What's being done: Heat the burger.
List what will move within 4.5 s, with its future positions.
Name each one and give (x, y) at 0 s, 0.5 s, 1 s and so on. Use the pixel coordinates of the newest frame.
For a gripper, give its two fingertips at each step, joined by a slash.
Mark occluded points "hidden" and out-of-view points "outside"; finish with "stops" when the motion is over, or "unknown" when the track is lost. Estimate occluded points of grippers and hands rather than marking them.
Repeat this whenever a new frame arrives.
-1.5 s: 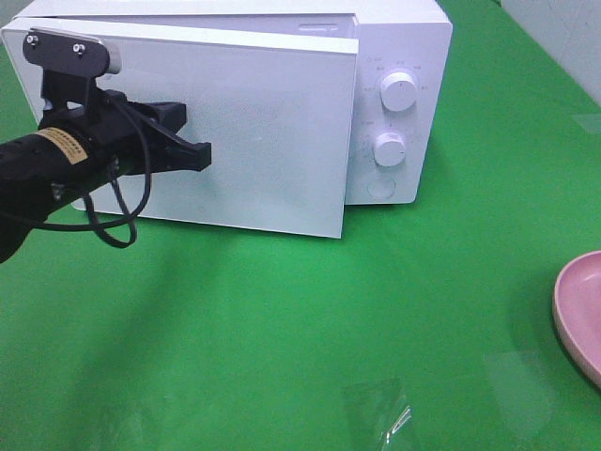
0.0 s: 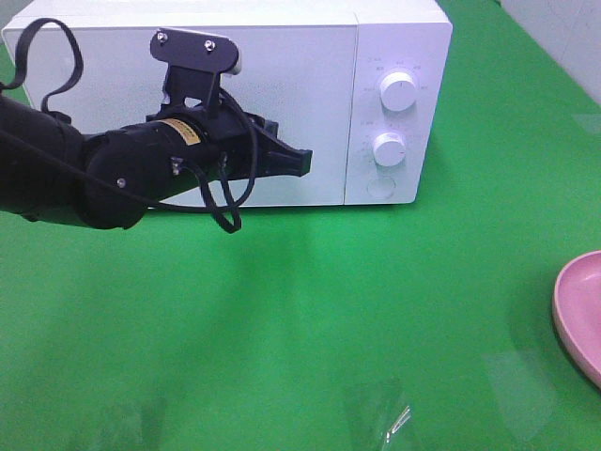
black robot gripper: (309, 163)/(277, 131) (279, 240)/(278, 218) (198, 291)/(215, 272) outside outside outside outside outside outside outside

